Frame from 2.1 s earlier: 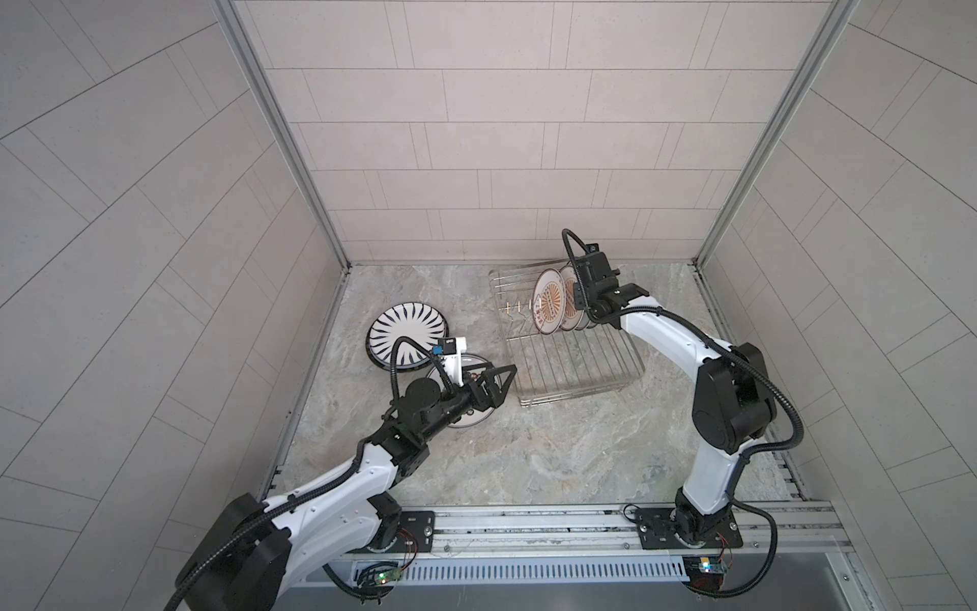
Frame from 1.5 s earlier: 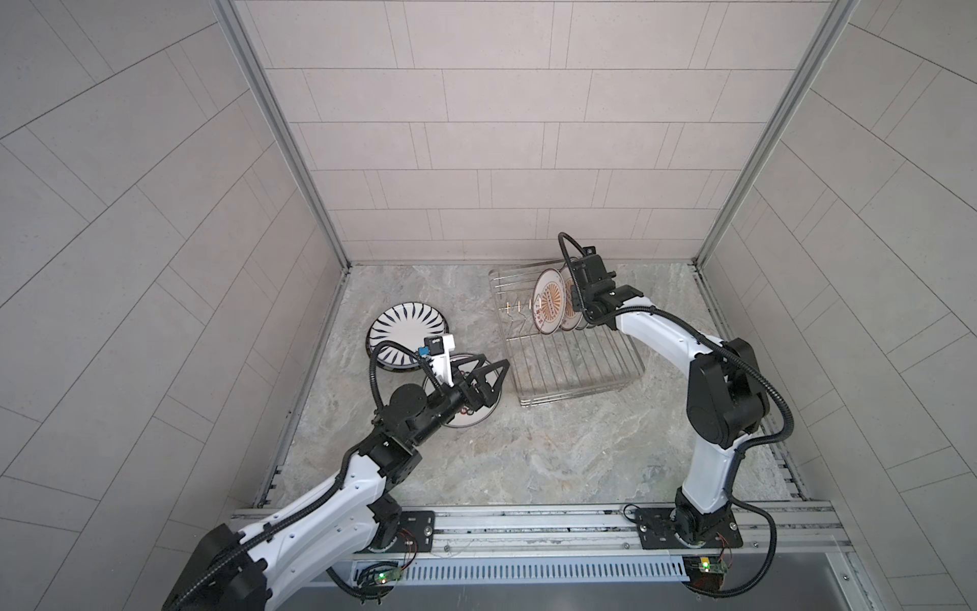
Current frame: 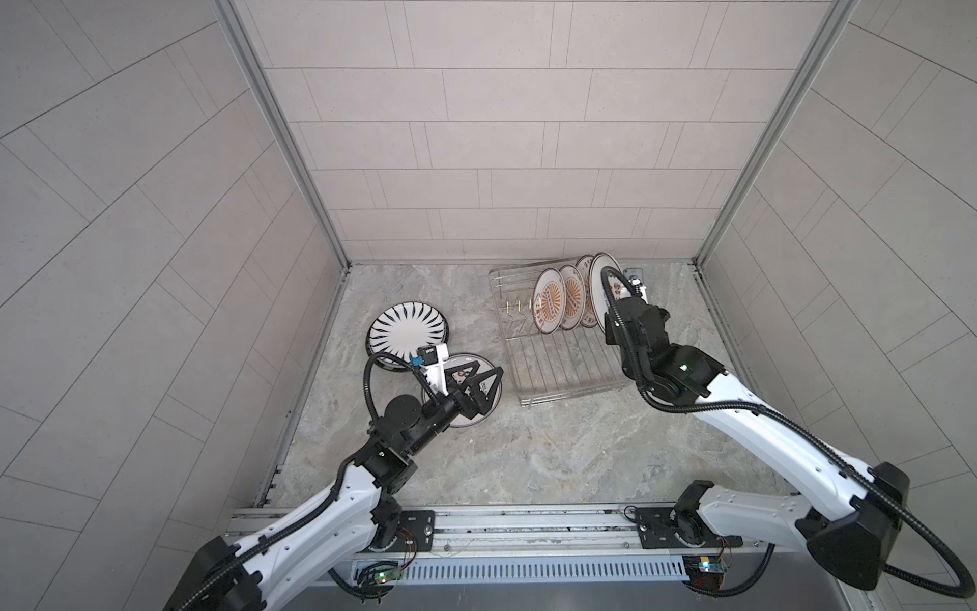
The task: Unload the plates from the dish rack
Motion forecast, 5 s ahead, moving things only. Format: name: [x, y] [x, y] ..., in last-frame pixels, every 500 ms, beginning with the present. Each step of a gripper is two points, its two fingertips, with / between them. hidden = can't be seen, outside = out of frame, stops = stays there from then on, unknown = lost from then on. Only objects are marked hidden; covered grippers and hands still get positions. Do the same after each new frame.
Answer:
white plate with red characters: [606, 295] [583, 320] [542, 341] [523, 349] [521, 350] [520, 352] [504, 350] [476, 348] [458, 367] [457, 376] [458, 390]
left gripper: [502, 370]/[489, 411] [504, 371]/[490, 412] [503, 371]/[492, 409] [499, 367]/[489, 400] [495, 365]/[487, 388] [493, 367]/[485, 389] [478, 368]/[472, 390] [452, 370]/[449, 390] [439, 388]/[437, 401] [441, 398]/[438, 410] [446, 411]/[441, 420]
right gripper: [608, 324]/[614, 325] [601, 334]/[608, 344] [569, 339]/[580, 353] [551, 345]/[565, 360] [548, 347]/[562, 362] [540, 356]/[558, 379] [532, 373]/[554, 402] [526, 386]/[549, 415] [509, 389]/[534, 420] [504, 391]/[528, 420] [501, 394]/[525, 423]

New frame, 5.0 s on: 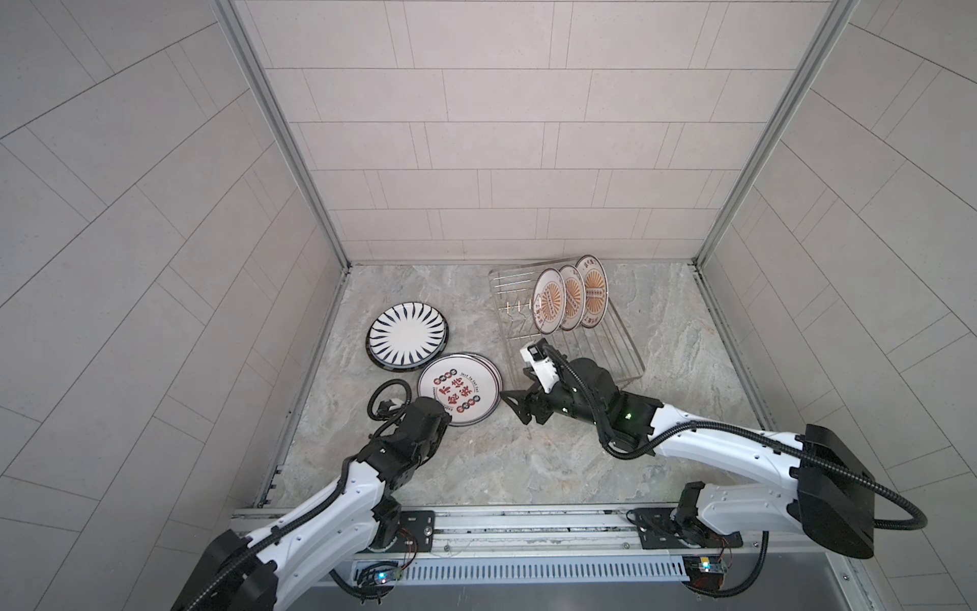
left gripper: [446, 411]/[441, 420] [449, 409]/[444, 420] [450, 409]/[446, 420] [450, 409]/[447, 420] [443, 401]/[445, 417] [463, 378]/[462, 404] [499, 359]/[488, 394] [517, 358]/[501, 397] [515, 360]/[500, 400] [511, 363]/[497, 402] [509, 365]/[495, 405]
right gripper: [501, 394]/[525, 423] [501, 394]/[525, 423] [501, 393]/[524, 422] [501, 391]/[524, 420] [519, 380]/[538, 414] [556, 349]/[566, 384] [584, 312]/[587, 342] [588, 291]/[592, 313] [588, 289]/[596, 303] [586, 294]/[597, 297] [582, 300]/[591, 300]

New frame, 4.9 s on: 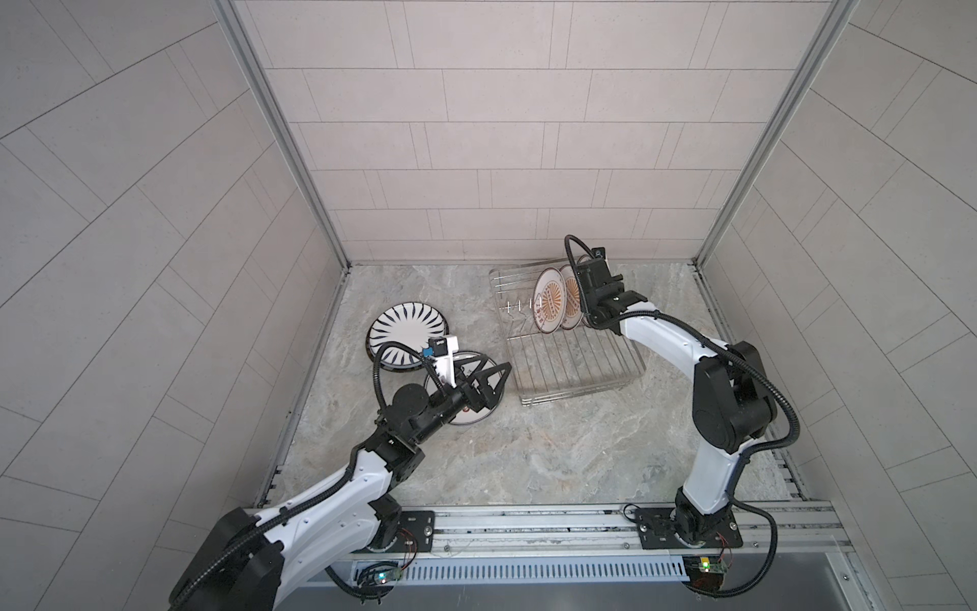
large orange sunburst plate: [592, 290] [596, 289] [608, 291] [604, 303] [580, 321] [551, 341] [530, 358] [524, 365] [523, 365] [519, 364] [506, 355]
left gripper: [510, 365]/[496, 405] [508, 365]/[494, 406] [507, 366]/[492, 407] [506, 368]/[491, 410] [506, 372]/[490, 413] [504, 372]/[490, 414] [507, 376]/[489, 415] [500, 370]/[486, 405] [496, 369]/[484, 399] [492, 368]/[481, 397] [482, 362]/[472, 393]
right gripper: [583, 298]/[592, 298] [588, 307]/[595, 307] [605, 317]/[611, 318] [611, 323]/[618, 330] [603, 327]/[611, 342] [583, 341]/[593, 358] [562, 354]/[575, 370] [556, 359]/[570, 375] [550, 359]/[566, 379] [541, 364]/[563, 392] [539, 366]/[560, 401]

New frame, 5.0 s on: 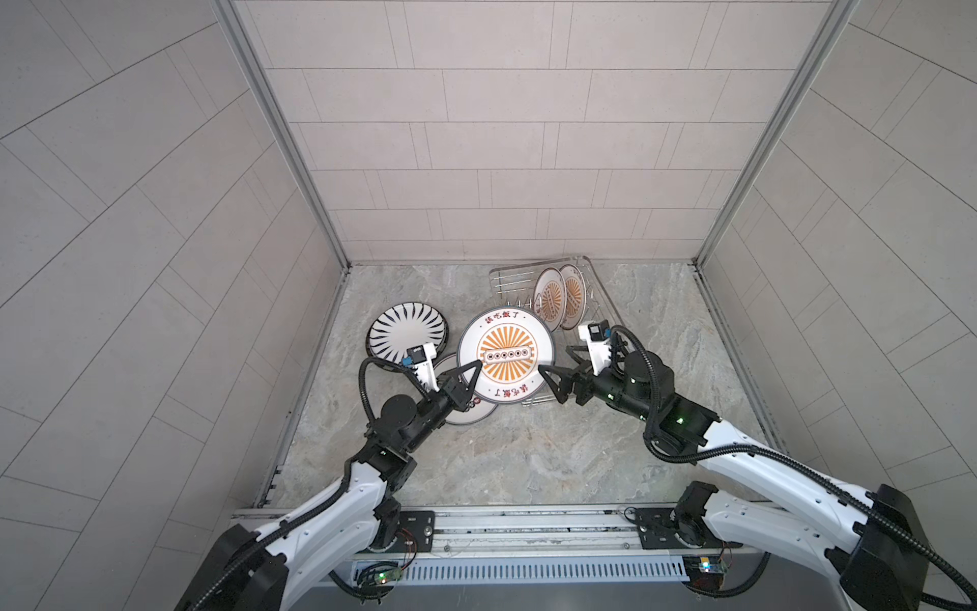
large orange sunburst plate: [505, 354] [481, 351] [462, 355] [452, 374] [456, 384] stops
left gripper: [481, 362]/[472, 393] [459, 364]/[454, 393] [443, 370]/[441, 396] [433, 387]/[433, 406] [438, 398]/[435, 413] [440, 401]/[435, 414] [442, 402]/[437, 416] [439, 400]/[436, 415] [435, 398]/[434, 414] [434, 399]/[435, 414] [435, 390]/[438, 408]
right gripper: [539, 367]/[560, 402] [521, 375]/[544, 408] [502, 383]/[525, 414] [499, 383]/[520, 412] [496, 380]/[518, 409] [492, 377]/[513, 406] [492, 377]/[513, 406] [492, 376]/[513, 406] [492, 376]/[513, 406] stops

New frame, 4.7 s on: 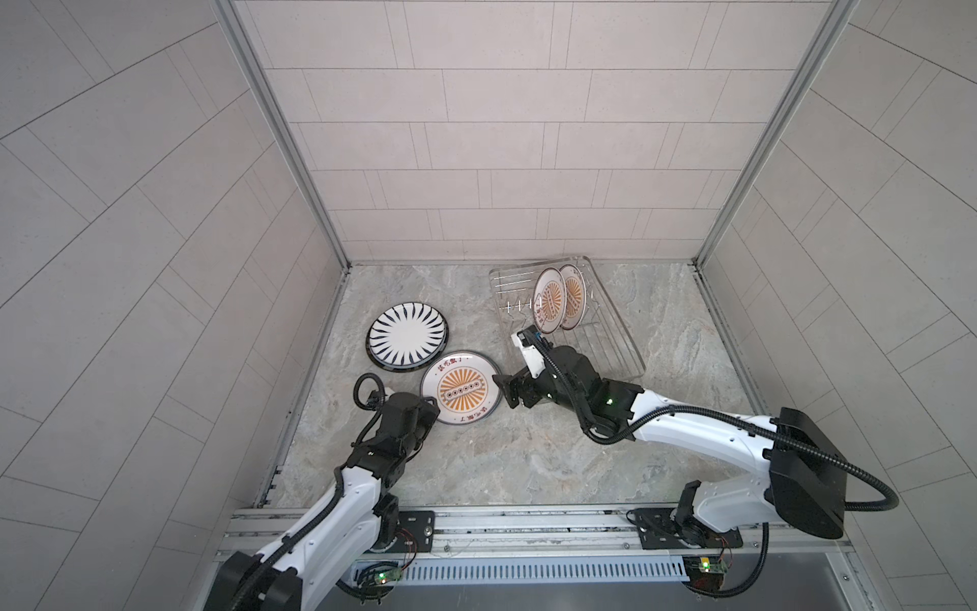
left gripper: [435, 399]/[437, 414] [434, 383]/[438, 405] [444, 370]/[447, 397] [487, 365]/[479, 398] [502, 362]/[491, 397] [514, 360]/[501, 395] [511, 360]/[498, 395] [506, 361]/[494, 398] stops
right gripper: [493, 376]/[513, 406] [502, 370]/[520, 403] [517, 360]/[530, 393] [544, 335]/[548, 361] [544, 313]/[551, 335] [544, 296]/[552, 313] [543, 301]/[551, 307] [547, 308]/[554, 309] [556, 312]/[562, 315] [568, 312]/[572, 321] [578, 312]/[583, 326]

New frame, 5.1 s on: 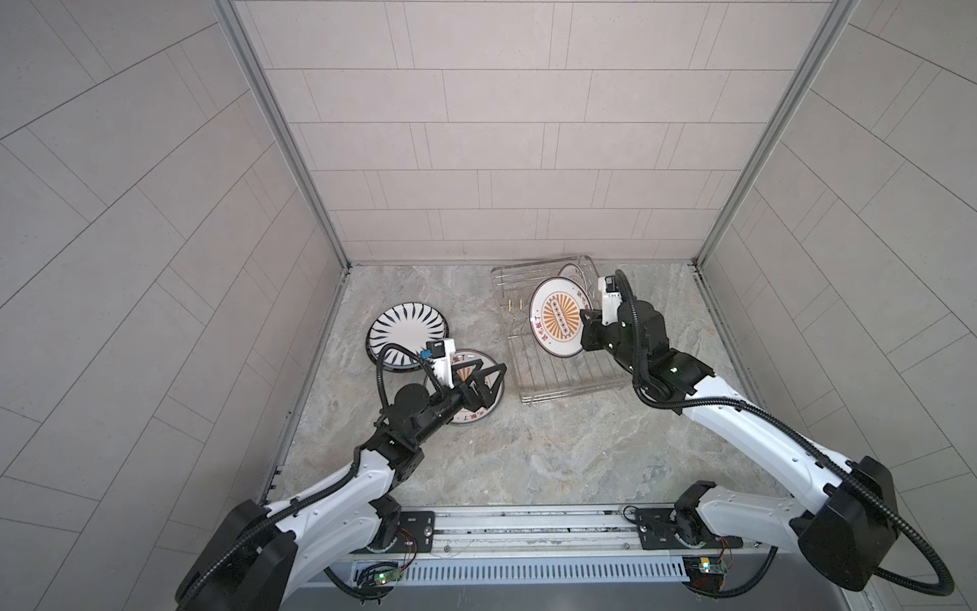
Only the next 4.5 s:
small orange sunburst plate: [560, 316] [534, 331] [525, 339] [516, 348] [518, 352] [517, 354] [500, 349] [475, 346] [458, 357] [454, 373]
left gripper: [505, 367]/[492, 405] [507, 365]/[493, 402] [498, 363]/[487, 396] [493, 362]/[484, 393] [493, 364]/[484, 391] [491, 365]/[482, 390] [475, 363]/[467, 390] [452, 362]/[449, 388] [438, 375]/[438, 397] [435, 389]/[434, 407]
right gripper: [580, 312]/[585, 327] [557, 324]/[566, 338] [548, 330]/[558, 343] [539, 336]/[551, 351] [535, 342]/[549, 359] [529, 347]/[550, 372] [523, 359]/[547, 388] [514, 374]/[539, 404] [507, 379]/[532, 409] [502, 379]/[525, 408]

